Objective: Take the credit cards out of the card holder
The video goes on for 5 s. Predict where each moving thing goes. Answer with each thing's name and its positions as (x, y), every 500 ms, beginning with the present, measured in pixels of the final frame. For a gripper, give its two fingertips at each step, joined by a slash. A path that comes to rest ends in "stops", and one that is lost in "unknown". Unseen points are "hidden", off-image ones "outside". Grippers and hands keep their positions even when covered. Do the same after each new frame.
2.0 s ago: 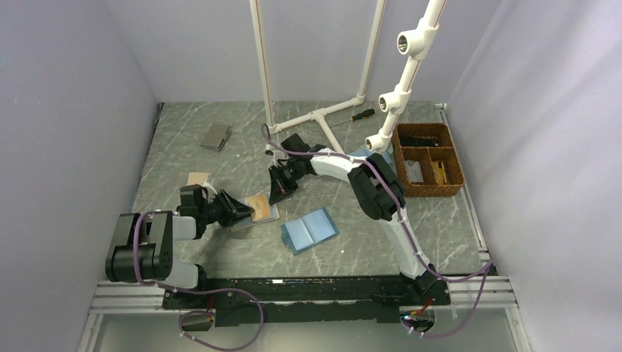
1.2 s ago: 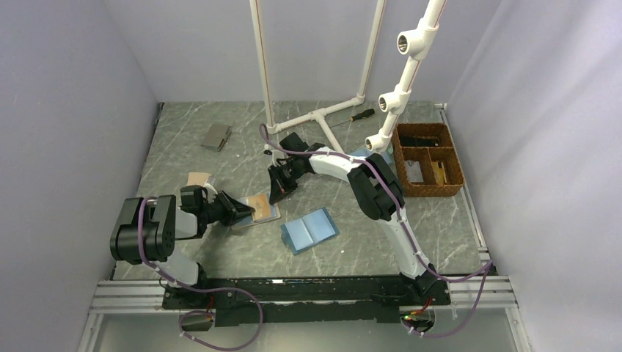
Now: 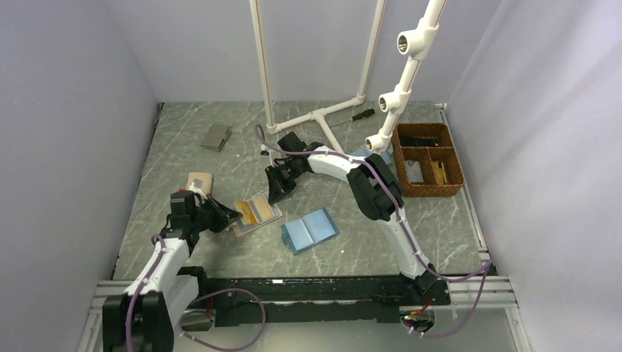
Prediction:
gold credit card: (246, 212) (244, 205) (248, 195) (251, 190) (253, 188) (251, 187) (257, 194) (275, 207) hidden hidden hidden
robot's left gripper: (241, 214)/(241, 214) (238, 208)/(238, 208) (241, 198)/(241, 198) (246, 194)/(246, 194) (247, 193)/(247, 193) (248, 195)/(248, 194) (234, 200)/(246, 194) (225, 200)/(241, 192) (226, 194)/(244, 184) (220, 185)/(241, 179) (218, 185)/(239, 179)
robot's right gripper: (270, 203)/(271, 203) (268, 199)/(270, 196) (265, 198)/(267, 194) (262, 196)/(265, 196) (260, 195)/(260, 196) (258, 193)/(258, 193) (261, 199)/(261, 199) (296, 215)/(296, 215) (347, 211)/(347, 211) (379, 217)/(379, 217) (389, 214)/(389, 214)

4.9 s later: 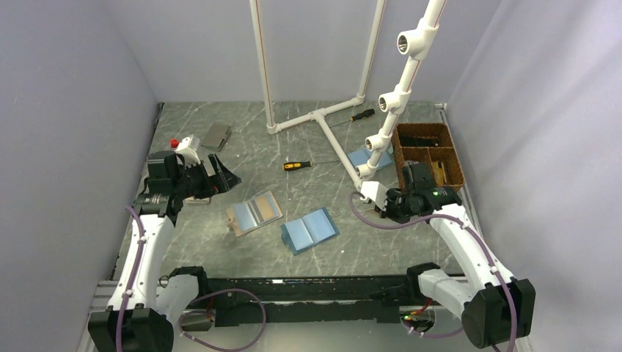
gold credit card: hidden (404, 197) (428, 185) (435, 178) (437, 172) stops
robot's left gripper: (219, 185)/(240, 179) (218, 185)/(239, 179) (217, 185)/(239, 179) (217, 185)/(239, 179) (217, 186)/(238, 179) (217, 186)/(238, 179) (217, 186)/(239, 179) (222, 187)/(242, 180) (225, 187)/(244, 180) (233, 187)/(249, 182) (251, 202)/(269, 199)
robot's right gripper: (386, 215)/(386, 215) (405, 206)/(405, 206) (431, 188)/(431, 188) (445, 166)/(445, 166) (447, 160)/(447, 160) (442, 169)/(445, 168) (448, 161)/(454, 159) (434, 174)/(441, 170) (414, 199)/(417, 192) (371, 225)/(370, 213) (319, 223)/(317, 214)

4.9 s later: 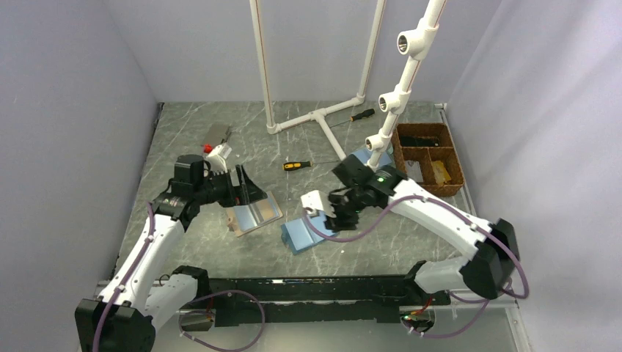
robot's left gripper: (249, 197)/(266, 195) (250, 214)/(269, 209) (251, 210)/(269, 203) (252, 212)/(268, 207) (252, 212)/(271, 205) (253, 210)/(272, 203) (255, 210)/(270, 205) (257, 213)/(271, 208) (260, 215)/(273, 210) stops
robot's right gripper: (333, 231)/(330, 219) (296, 219)/(297, 214) (297, 206)/(300, 202) (297, 209)/(299, 205) (297, 212)/(299, 209) (297, 212)/(299, 209) (297, 213)/(299, 210) (296, 215)/(298, 213) (292, 221)/(292, 221) (278, 208)/(278, 208) (274, 213)/(274, 213)

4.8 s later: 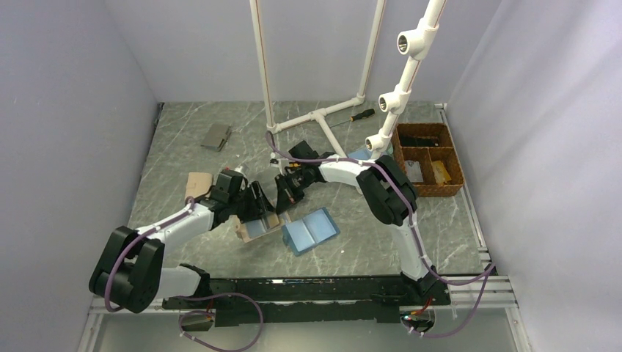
tan card holder: (262, 222) (263, 222) (263, 223) (262, 223) (262, 222) (258, 207) (260, 203) (263, 199) (265, 196) stops
gold credit card: (272, 216) (273, 217) (274, 218) (272, 219) (268, 218) (264, 204) (264, 201) (265, 198) (266, 196) stops
robot's left gripper: (262, 216)/(275, 210) (262, 214)/(279, 207) (260, 216)/(276, 209) (258, 219)/(266, 216) (254, 224)/(254, 224) (255, 211)/(255, 211) (262, 205)/(262, 205) (263, 205)/(263, 205) (265, 203)/(265, 203) (267, 202)/(267, 202) (260, 202)/(266, 203)
robot's right gripper: (276, 213)/(276, 213) (270, 214)/(270, 214) (265, 217)/(265, 217) (263, 223)/(263, 223) (268, 219)/(268, 219) (275, 198)/(275, 198) stops

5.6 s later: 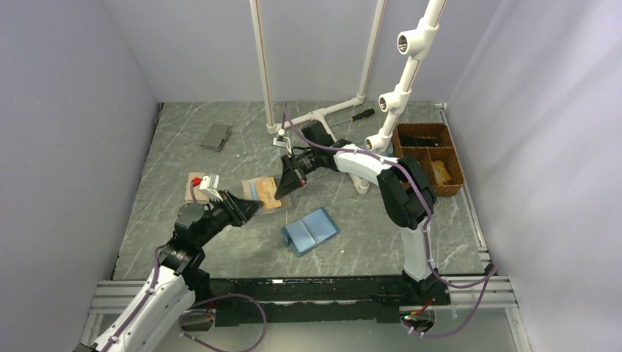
tan card holder: (265, 194) (259, 203) (254, 212) (249, 219) stops
gold credit card: (270, 193) (272, 196) (274, 199) (279, 204) (302, 214) (342, 214) (368, 211) (389, 207) (416, 201) (432, 189) (438, 174)
robot's left gripper: (259, 202)/(261, 202) (256, 203)/(256, 203) (247, 214)/(247, 214) (244, 221)/(244, 221) (238, 230)/(247, 222) (229, 223)/(246, 208) (229, 188)/(252, 182) (225, 190)/(250, 190) (220, 187)/(246, 188) stops
robot's right gripper: (275, 197)/(275, 197) (278, 197)/(278, 197) (284, 199)/(284, 199) (285, 204)/(285, 204) (309, 224)/(309, 224) (354, 215)/(354, 215) (378, 213)/(378, 213) (397, 212)/(397, 212) (426, 208)/(426, 208) (440, 196)/(440, 196) (442, 181)/(442, 181)

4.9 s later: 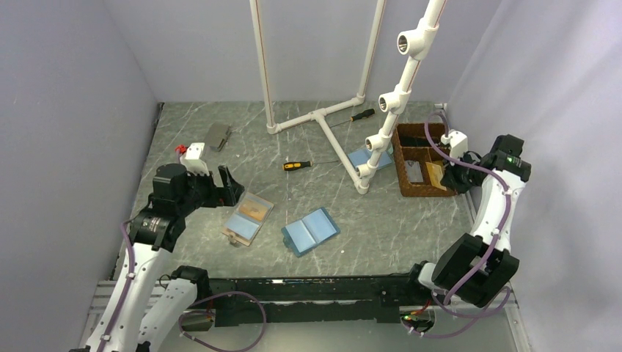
gold credit card: (437, 175) (442, 169) (446, 162) (451, 156) (446, 164) (442, 171) (441, 172) (441, 172) (440, 172) hidden (440, 172)
robot's left gripper: (216, 186)/(243, 187) (215, 186)/(242, 186) (214, 186)/(241, 186) (214, 186)/(241, 187) (214, 187)/(240, 187) (214, 187)/(240, 187) (213, 186)/(240, 187) (214, 187)/(241, 187) (228, 195)/(251, 193) (238, 202)/(258, 197) (240, 207)/(259, 202)
robot's right gripper: (442, 182)/(442, 182) (446, 172)/(446, 172) (450, 165)/(450, 165) (454, 162)/(454, 162) (446, 166)/(446, 166) (446, 167)/(447, 167) (443, 167)/(445, 166) (426, 161)/(431, 160) (412, 172)/(424, 168) (402, 194)/(420, 178) (381, 219)/(389, 192)

